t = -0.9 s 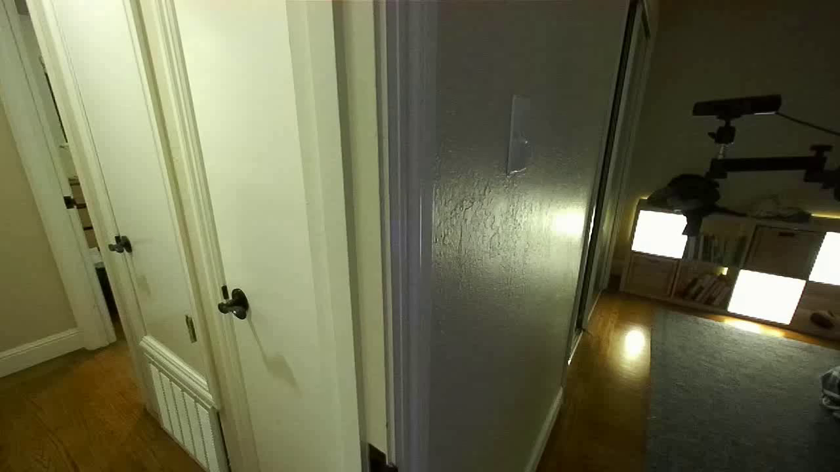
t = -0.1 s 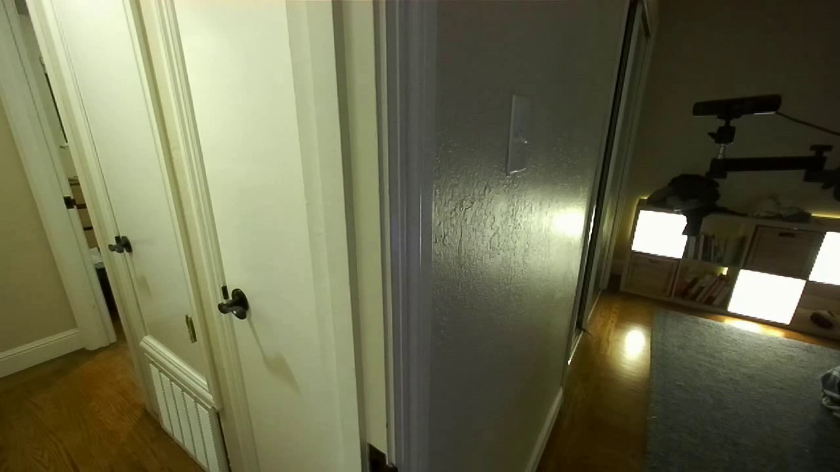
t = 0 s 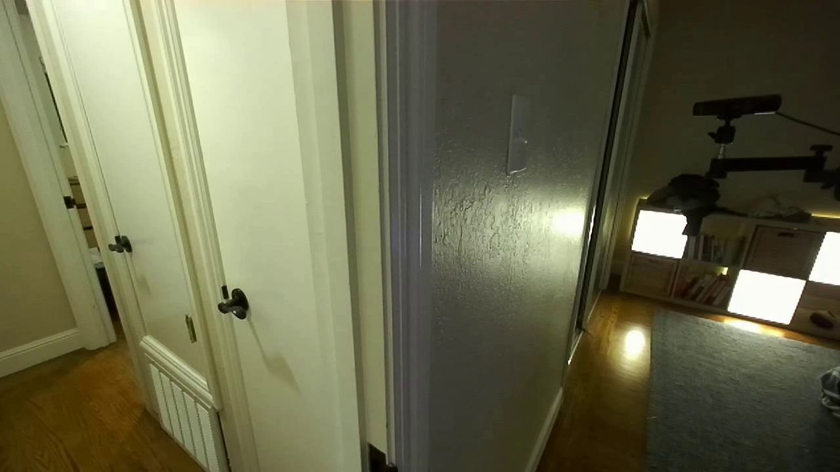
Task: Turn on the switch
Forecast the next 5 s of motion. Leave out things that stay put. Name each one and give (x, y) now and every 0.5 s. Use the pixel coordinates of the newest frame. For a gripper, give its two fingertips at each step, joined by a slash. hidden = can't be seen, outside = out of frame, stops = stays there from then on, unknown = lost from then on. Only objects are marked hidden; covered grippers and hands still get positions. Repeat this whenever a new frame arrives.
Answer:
gripper: outside (785, 169)/(785, 190) (742, 177)/(737, 199) (722, 181)/(714, 204) (656, 192)/(643, 211) (607, 183)/(591, 199) (602, 184)/(585, 200) (577, 185)/(562, 195) (568, 165)/(553, 173) (545, 159)/(532, 163) (530, 162)/(525, 164)

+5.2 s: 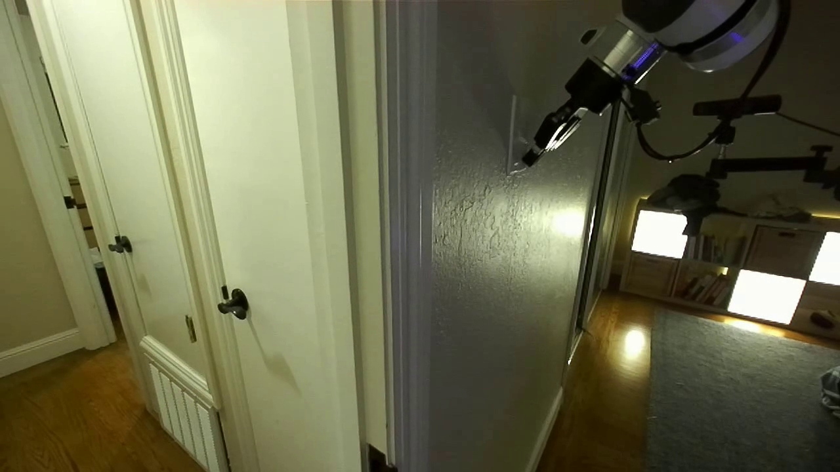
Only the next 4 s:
gripper: (529, 163)/(527, 164) (529, 163)/(528, 164) (528, 167)/(527, 167) (529, 171)/(528, 171) (526, 157)/(525, 157) (528, 135)/(527, 136) (536, 135)/(535, 135) (568, 186)/(567, 186) (595, 205)/(593, 208)

